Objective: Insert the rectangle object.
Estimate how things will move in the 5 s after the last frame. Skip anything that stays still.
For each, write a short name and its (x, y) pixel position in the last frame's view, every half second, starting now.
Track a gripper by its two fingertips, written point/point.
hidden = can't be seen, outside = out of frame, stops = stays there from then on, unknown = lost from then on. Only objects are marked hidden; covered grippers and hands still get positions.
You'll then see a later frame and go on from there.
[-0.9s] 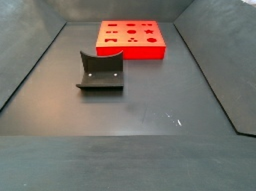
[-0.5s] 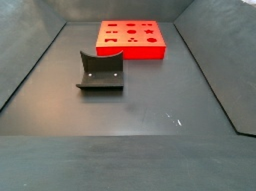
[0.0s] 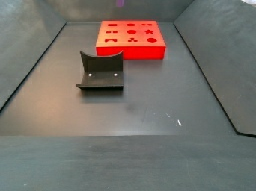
purple rectangular block: (120, 1) (120, 2) (121, 3) (122, 4) (121, 5) (120, 5) (115, 5) (112, 6) (110, 7) stops

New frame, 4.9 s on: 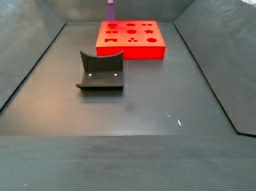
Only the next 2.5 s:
purple rectangular block: (110, 8) (112, 10) (113, 12) (113, 14) (113, 20) (112, 25)
robot gripper: (110, 3)/(111, 1) (112, 5)/(112, 3) (112, 7)/(113, 5) (113, 10)/(113, 8) (113, 17)/(113, 14) (112, 22)/(112, 20)

